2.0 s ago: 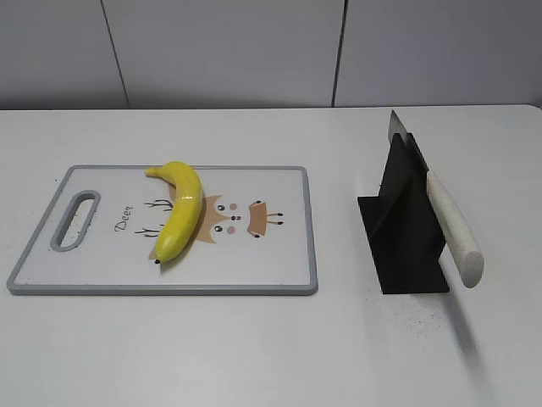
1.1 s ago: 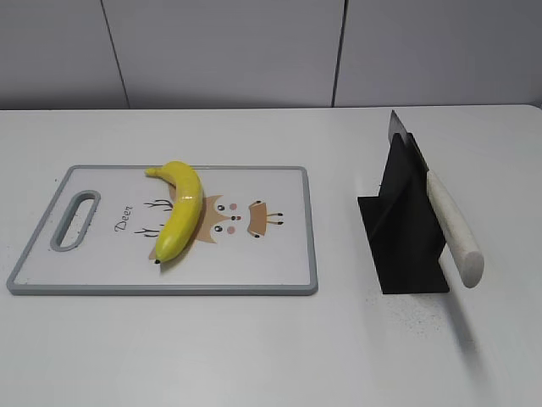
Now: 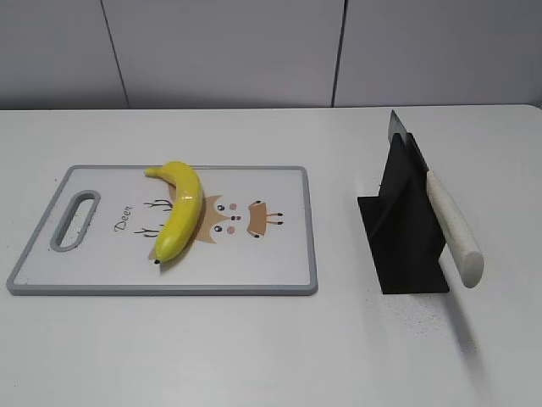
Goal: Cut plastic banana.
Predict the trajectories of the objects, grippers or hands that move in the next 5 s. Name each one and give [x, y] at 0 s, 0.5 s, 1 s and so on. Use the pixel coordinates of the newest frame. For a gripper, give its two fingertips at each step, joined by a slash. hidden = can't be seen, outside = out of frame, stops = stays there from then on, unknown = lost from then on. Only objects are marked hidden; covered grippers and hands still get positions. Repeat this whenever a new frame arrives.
white-handled kitchen knife: [435, 193] [435, 193] [435, 193] [435, 193] [435, 193] [435, 193] [436, 194] [439, 186] [447, 174] [455, 160] [461, 108]
robot's right gripper: outside outside outside [472, 202]/[535, 207] [430, 240]/[490, 239] [422, 260]/[462, 260] [431, 265]/[450, 266] [430, 249]/[450, 251] [434, 222]/[454, 224] [451, 206]/[472, 208] [457, 147]/[478, 148]

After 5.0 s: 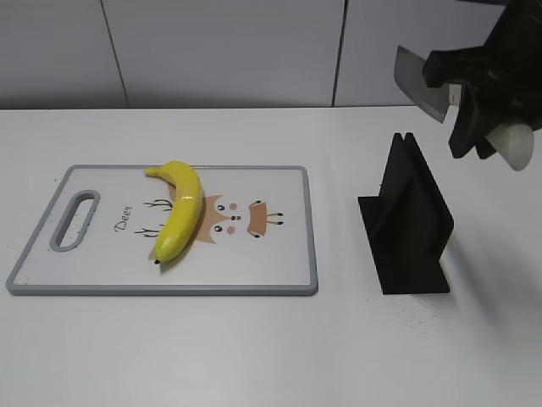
white-handled kitchen knife: [461, 108] [425, 49] [323, 71] [292, 74] [256, 85] [228, 92] [219, 93] [212, 93] [209, 103] [215, 133] [221, 162]
robot's left gripper: outside outside outside outside [3, 7]/[12, 55] [104, 51]/[103, 89] [123, 80]/[123, 105] [125, 99]/[124, 104] [124, 99]/[124, 101] [133, 145]/[133, 146] [142, 170]/[142, 172]
robot's right gripper: [457, 147]/[478, 148] [457, 99]/[472, 91] [408, 116]/[407, 102] [377, 101]/[376, 88] [335, 106]/[335, 95] [308, 118]/[307, 107] [298, 114]/[297, 103] [283, 116]/[283, 106] [283, 117]/[283, 106] [286, 161]/[287, 151] [290, 185]/[291, 175]

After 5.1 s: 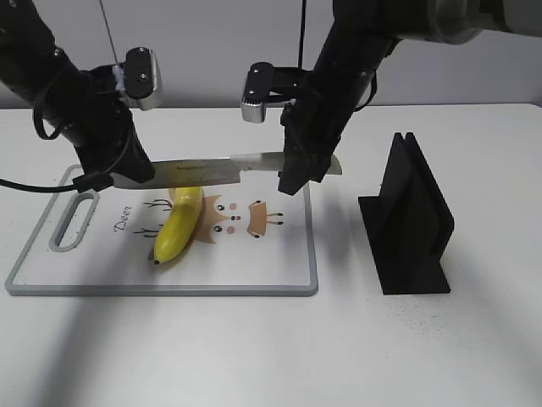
white-handled kitchen knife: [223, 170] [226, 179] [227, 181] [227, 181] [224, 171] [218, 134] [222, 139] [226, 98] [249, 37] [312, 5] [413, 20]
robot's left gripper: [144, 173]/[144, 174] [154, 186]/[154, 187] [157, 189]/[157, 190] [157, 189]/[157, 191] [152, 174]/[152, 175] [143, 133]/[144, 140] [147, 91]/[156, 132] [99, 58]/[132, 88] [4, 107]/[53, 126] outside outside
robot's right gripper: [290, 186]/[291, 177] [290, 201]/[291, 191] [291, 202]/[292, 193] [291, 202]/[292, 193] [289, 186]/[289, 176] [283, 152]/[284, 143] [278, 148]/[280, 140] [275, 116]/[280, 108] [285, 64]/[295, 59] [313, 9]/[328, 10] [429, 47]/[449, 45]

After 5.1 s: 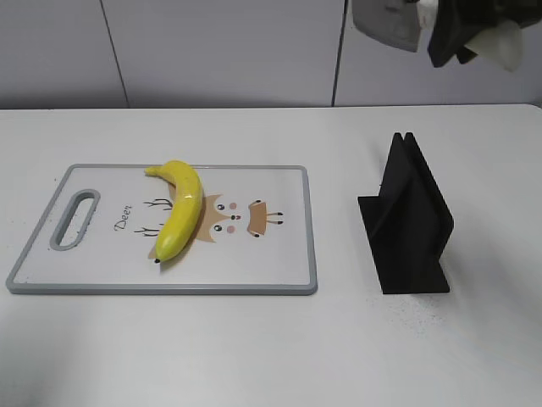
white-handled kitchen knife: [430, 24] [461, 130] [453, 173] [442, 182] [438, 185] [437, 193] stops
robot's right gripper: [445, 56]/[466, 54] [472, 168]/[494, 167] [455, 198]/[476, 198] [433, 218]/[452, 218] [429, 224]/[456, 224] [413, 225]/[481, 224] [468, 156]/[537, 145] outside outside outside outside

